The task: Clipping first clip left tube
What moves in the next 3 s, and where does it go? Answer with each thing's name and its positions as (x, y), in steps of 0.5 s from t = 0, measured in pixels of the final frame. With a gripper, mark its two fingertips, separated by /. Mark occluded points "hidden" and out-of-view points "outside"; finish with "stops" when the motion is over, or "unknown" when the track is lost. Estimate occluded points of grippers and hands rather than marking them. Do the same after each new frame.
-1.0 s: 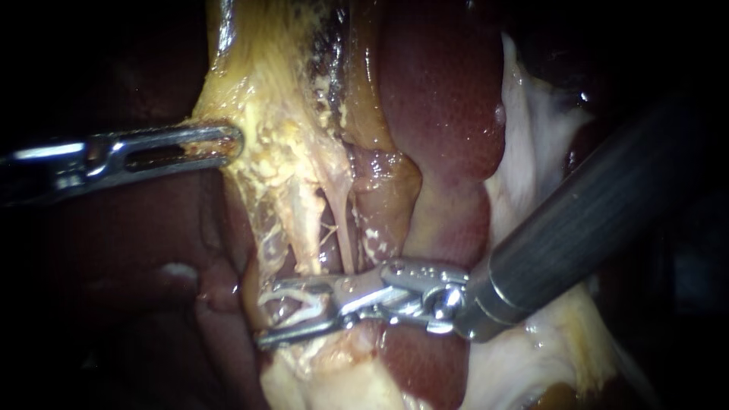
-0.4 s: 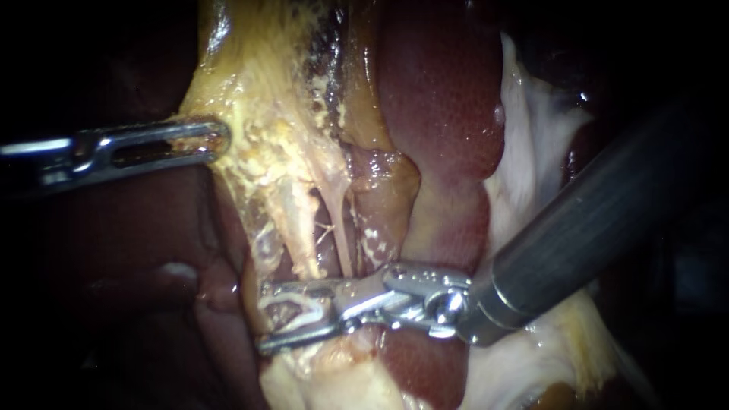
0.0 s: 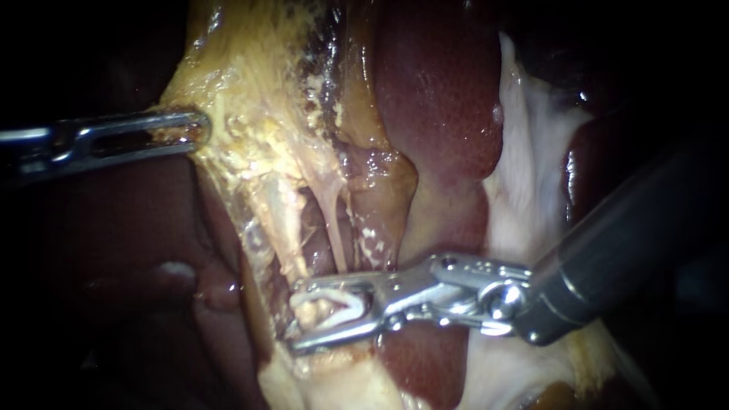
white surgical clip: (329, 307) (353, 290) (334, 277) (317, 304) (305, 314) (294, 313) (283, 311)
thick pale tissue tube: (289, 248) (286, 248) (284, 248) (282, 250) (279, 251) (276, 253) (272, 254)
right gripper: (297, 286)/(285, 345) (319, 271)/(317, 328) (305, 259)/(297, 310) (287, 283)/(286, 337) (274, 295)/(274, 343) (264, 299)/(263, 334) (254, 304)/(252, 325)

